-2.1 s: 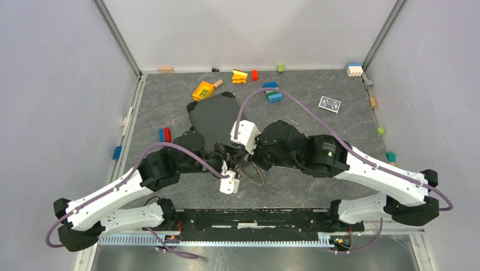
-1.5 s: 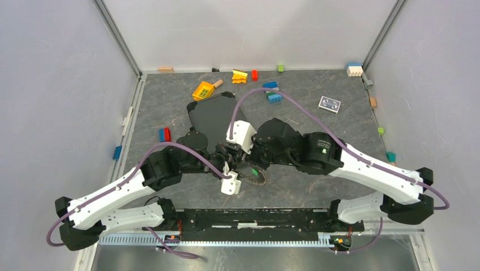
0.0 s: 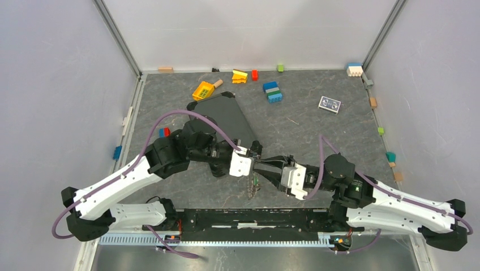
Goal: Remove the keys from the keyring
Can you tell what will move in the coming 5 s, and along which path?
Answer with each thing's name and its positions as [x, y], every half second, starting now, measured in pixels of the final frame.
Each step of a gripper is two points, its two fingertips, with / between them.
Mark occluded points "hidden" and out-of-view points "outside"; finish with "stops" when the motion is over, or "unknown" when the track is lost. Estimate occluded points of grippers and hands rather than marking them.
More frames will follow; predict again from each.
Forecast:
green-headed key: [257, 183] [256, 185] [254, 183] [253, 183] [253, 183] [251, 184] [249, 183] [247, 180] [251, 184] [254, 181] [259, 180]
robot's right gripper: [253, 168]/[254, 161] [251, 169]/[252, 163] [250, 165]/[250, 162] [250, 159]/[250, 159] [250, 160]/[250, 160] [249, 160]/[249, 160] [246, 161]/[246, 161] [248, 156]/[248, 156] [253, 147]/[253, 147] [254, 157]/[258, 149] [251, 162]/[255, 152]

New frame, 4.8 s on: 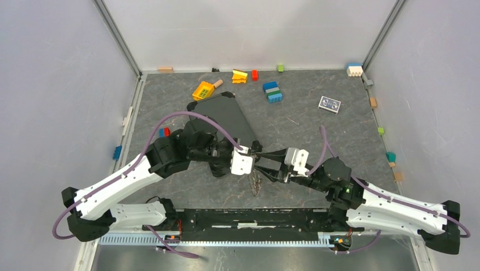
large metal keyring with small rings: [255, 177] [256, 176] [257, 175] [261, 171] [262, 170] [261, 172] [260, 173] [260, 172] [259, 170] [260, 166] [263, 166]
green-headed key: [258, 180] [260, 178] [261, 175] [266, 173] hidden hidden [263, 172] [265, 171] hidden hidden [262, 166]
robot's right gripper: [251, 164]/[255, 154] [249, 161]/[252, 152] [250, 156]/[252, 151] [255, 150]/[256, 147] [254, 151]/[254, 151] [253, 152]/[253, 152] [253, 150]/[253, 150] [255, 149]/[255, 148] [259, 157]/[264, 147] [255, 164]/[260, 154] [258, 157]/[259, 155]

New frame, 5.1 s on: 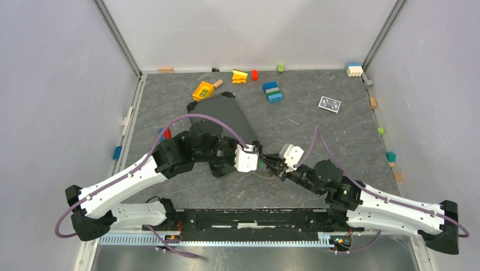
large metal keyring with small rings: [264, 166] [266, 160] [267, 158] [267, 158] [266, 160] [251, 152] [250, 152] [249, 151] [248, 157] [247, 169] [246, 180]
robot's left gripper: [252, 149]/[252, 149] [252, 149]/[252, 149] [253, 150]/[253, 150] [253, 150]/[253, 150] [247, 149]/[247, 149] [242, 140]/[242, 140] [246, 139]/[246, 139] [247, 144]/[247, 144] [250, 149]/[250, 149] [251, 157]/[251, 157] [251, 165]/[251, 165]
robot's right gripper: [260, 156]/[261, 154] [267, 150]/[268, 149] [266, 148]/[266, 147] [266, 146]/[267, 145] [269, 145]/[271, 144] [264, 152]/[267, 148] [257, 162]/[260, 155] [256, 166]/[258, 159] [257, 166]/[259, 159] [255, 166]/[257, 160] [253, 181]/[254, 173]

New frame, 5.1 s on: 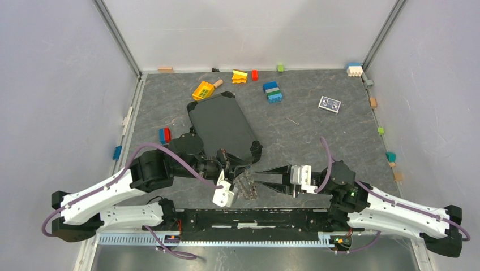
large metal keyring with small rings: [246, 183] [245, 186] [249, 186] [250, 183] [251, 185] [251, 180] [253, 176] [254, 178] [252, 180] [251, 182] [254, 178]
green-headed key: hidden [247, 190] [254, 188] [250, 185] [252, 186] [253, 181] [254, 178] [256, 179] [252, 182] [249, 184] [255, 182]
robot's right gripper: [254, 180]/[255, 172] [257, 165]/[259, 160] [251, 170]/[253, 166] [248, 172]/[249, 166] [247, 169]/[248, 165] [248, 164]/[248, 164] [250, 163]/[250, 163] [253, 160]/[253, 160] [256, 157]/[256, 157] [261, 154]/[261, 154] [251, 169]/[252, 164]

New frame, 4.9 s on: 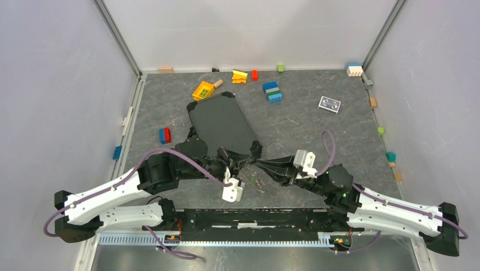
large metal keyring with small rings: [254, 178] [253, 179] [253, 182] [253, 178] [255, 176] [257, 173] [258, 162] [266, 149] [275, 133] [279, 118] [274, 118]
green-headed key: [254, 182] [256, 182] [255, 182] [254, 178] [254, 175] [256, 169] hidden hidden hidden hidden hidden
blue-headed key: hidden hidden hidden hidden hidden hidden [241, 135] [251, 131] [273, 127] [280, 131] [278, 140]
robot's left gripper: [250, 159]/[250, 159] [250, 160]/[250, 160] [250, 161]/[250, 161] [250, 161]/[250, 161] [250, 160]/[250, 160] [249, 148]/[249, 148] [251, 135]/[251, 135] [252, 125]/[252, 125] [252, 123]/[252, 126] [242, 123]/[258, 140] [265, 145]/[276, 165]
robot's right gripper: [255, 162]/[256, 161] [249, 173]/[250, 165] [245, 172]/[248, 163] [246, 168]/[247, 166] [247, 166]/[247, 166] [250, 159]/[250, 159] [254, 149]/[254, 149] [262, 131]/[262, 131] [275, 113]/[275, 113] [286, 122]/[286, 122] [286, 128]/[286, 128]

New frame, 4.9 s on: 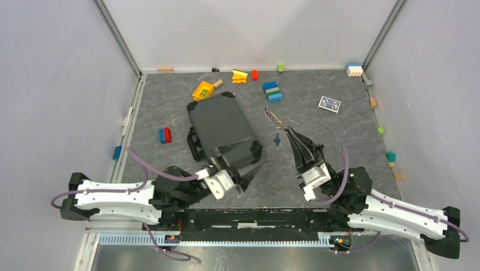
robot's left gripper: [255, 138]/[269, 161] [274, 141]/[287, 158] [279, 140]/[287, 149] [284, 139]/[290, 146] [285, 138]/[292, 145] [287, 140]/[291, 144] [289, 142]/[289, 142] [278, 143]/[278, 143] [254, 148]/[254, 148] [243, 162]/[243, 162] [239, 159]/[239, 159]
robot's right gripper: [285, 128]/[285, 128] [287, 129]/[287, 129] [287, 132]/[287, 132] [285, 136]/[285, 136] [285, 137]/[285, 137] [286, 138]/[286, 138] [287, 138]/[287, 138] [280, 136]/[280, 136] [273, 147]/[279, 139] [263, 160]/[267, 153] [259, 165]/[262, 157]

